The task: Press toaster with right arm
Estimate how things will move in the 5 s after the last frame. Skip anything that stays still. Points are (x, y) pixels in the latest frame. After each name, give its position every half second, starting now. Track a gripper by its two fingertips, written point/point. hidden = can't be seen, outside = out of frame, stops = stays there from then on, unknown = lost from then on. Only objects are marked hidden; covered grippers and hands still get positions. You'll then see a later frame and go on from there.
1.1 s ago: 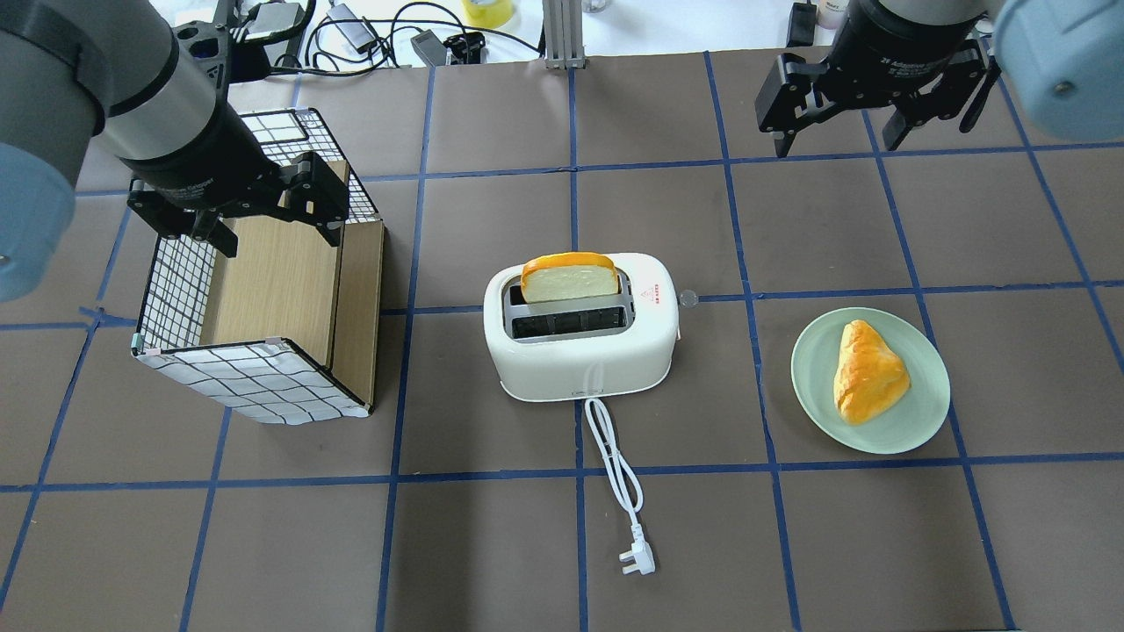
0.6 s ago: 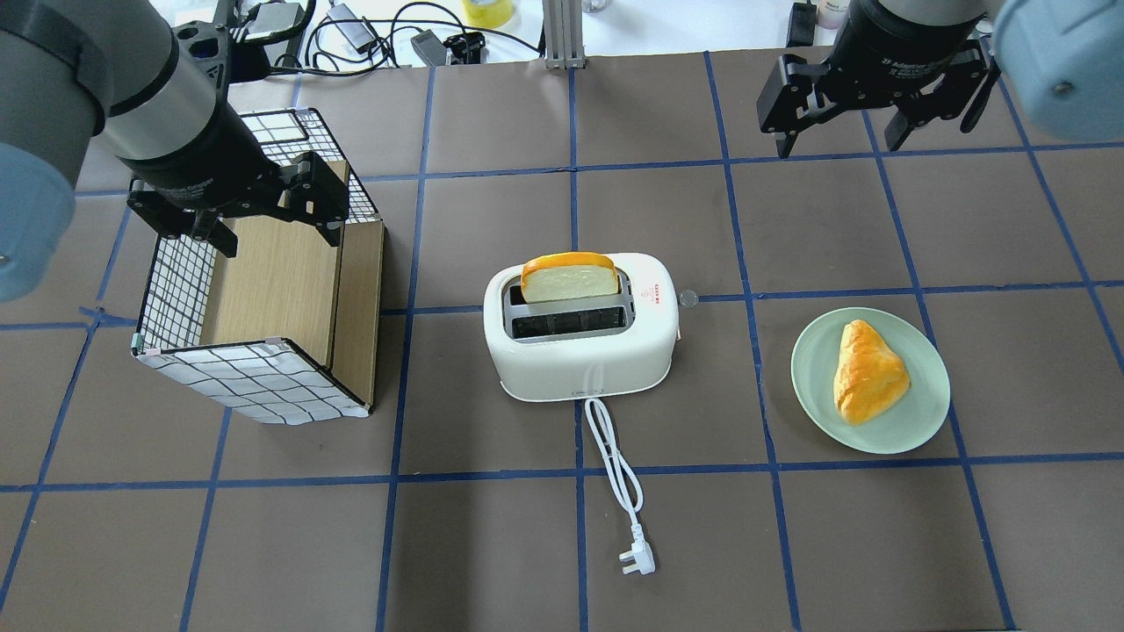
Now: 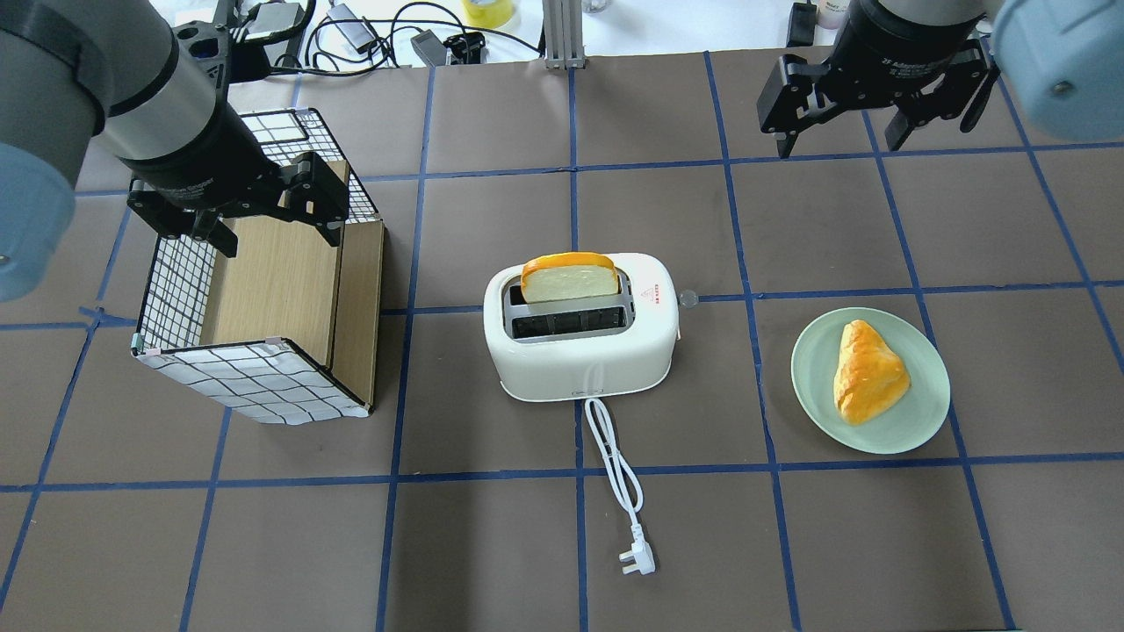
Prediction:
robot's right gripper: (787, 157)/(885, 152) (787, 158)/(886, 153) (786, 159)/(884, 154) (765, 177)/(847, 175) (727, 250)/(742, 254) (693, 290)/(693, 290) (678, 302)/(678, 302) stops

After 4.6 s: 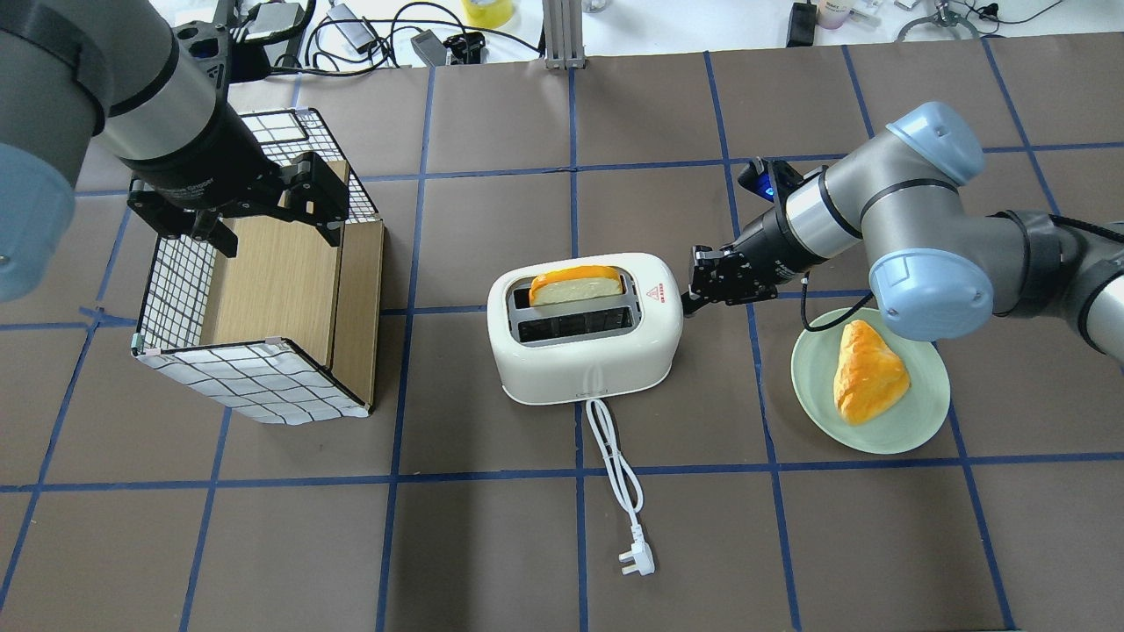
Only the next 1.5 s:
robot's right gripper: (681, 308)/(681, 308) (683, 303)/(684, 304) (696, 271)/(696, 271) (753, 221)/(756, 221)

